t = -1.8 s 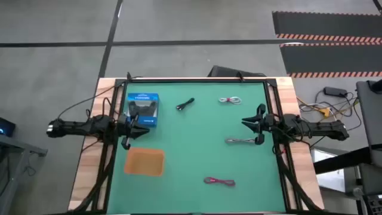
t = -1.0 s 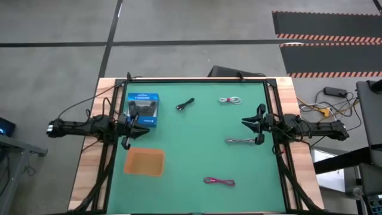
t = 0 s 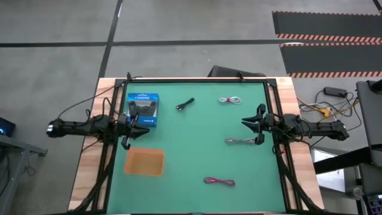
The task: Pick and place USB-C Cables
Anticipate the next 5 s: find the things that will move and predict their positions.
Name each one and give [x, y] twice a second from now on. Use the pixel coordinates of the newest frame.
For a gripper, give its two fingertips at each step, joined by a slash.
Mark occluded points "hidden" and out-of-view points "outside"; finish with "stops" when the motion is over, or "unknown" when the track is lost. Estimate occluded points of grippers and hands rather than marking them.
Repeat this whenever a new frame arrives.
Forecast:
left gripper: [150, 130]/[150, 131] [150, 130]/[150, 131] [149, 128]/[149, 130] [148, 127]/[148, 128] [139, 118]/[139, 119] [152, 113]/[152, 114] [177, 124]/[177, 125] [195, 148]/[195, 149] [214, 171]/[213, 173] [219, 180]/[218, 182] [217, 180]/[217, 183]
right gripper: [241, 119]/[241, 122] [241, 119]/[241, 122] [241, 118]/[241, 121] [242, 117]/[241, 120] [242, 116]/[242, 119] [245, 115]/[245, 118] [248, 114]/[248, 118] [249, 115]/[248, 119] [249, 116]/[249, 120] [250, 115]/[250, 119] [252, 114]/[252, 118]

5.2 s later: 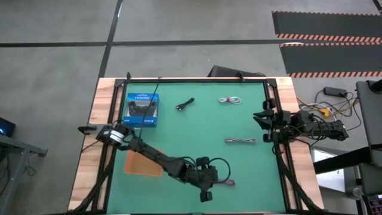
red coiled cable: [220, 182] [220, 182] [220, 182] [220, 181] [220, 180] [215, 177] [197, 170] [178, 162] [161, 156] [149, 151] [149, 153]
left gripper: [217, 180]/[216, 183] [220, 179]/[219, 188] [219, 177]/[218, 188] [217, 178]/[216, 186] [217, 178]/[217, 181] [213, 176]/[213, 178] [195, 169]/[195, 171] [177, 162]/[176, 164] [160, 155]/[159, 157] [147, 150]/[146, 152] [146, 152]/[146, 155]

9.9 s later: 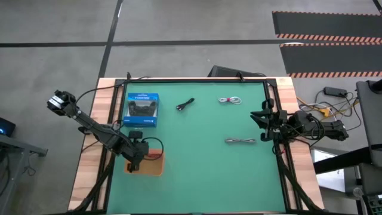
left gripper: [144, 151]/[143, 158] [149, 149]/[148, 157] [171, 143]/[171, 147] [186, 145]/[187, 149] [190, 143]/[191, 148] [188, 132]/[191, 137] [184, 127]/[187, 131] [180, 124]/[182, 128] [177, 123]/[179, 127] stops
right gripper: [251, 112]/[250, 115] [251, 112]/[250, 115] [250, 112]/[250, 116] [248, 115]/[247, 118] [241, 117]/[240, 120] [236, 118]/[236, 121] [235, 112]/[234, 115] [234, 104]/[233, 107] [233, 98]/[232, 102] [232, 96]/[231, 102] [231, 94]/[231, 102]

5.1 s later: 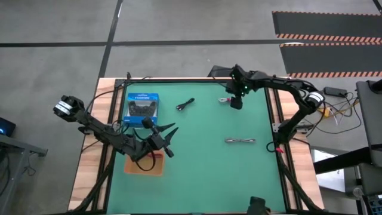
white coiled cable with red tie: [230, 100] [230, 100] [230, 100] [229, 99] [226, 102] [218, 111] [213, 120] [216, 128] [220, 136] [214, 142] [213, 144]
left gripper: [175, 123]/[178, 127] [175, 123]/[178, 127] [175, 123]/[178, 127] [175, 123]/[178, 127] [176, 123]/[178, 127] [176, 123]/[178, 127] [177, 125]/[179, 129] [180, 129]/[182, 133] [183, 134]/[185, 138] [191, 141]/[193, 146] [198, 147]/[199, 151]
right gripper: [231, 94]/[230, 102] [230, 96]/[230, 103] [230, 98]/[229, 103] [229, 98]/[228, 101] [225, 101]/[225, 103] [217, 110]/[217, 113] [211, 119]/[211, 122] [214, 128]/[214, 130] [217, 136]/[217, 138] [211, 142]/[211, 144] [210, 145]/[210, 147]

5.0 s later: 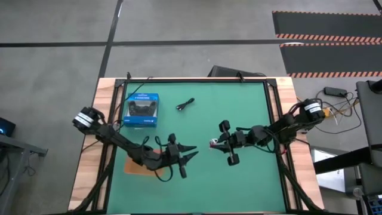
left gripper: [198, 147]/[199, 151] [206, 146]/[207, 151] [209, 148]/[210, 154] [210, 145]/[212, 155] [212, 145]/[214, 155] [214, 145]/[215, 155] [215, 145]/[217, 155] [214, 145]/[216, 154] [213, 148]/[215, 153] stops

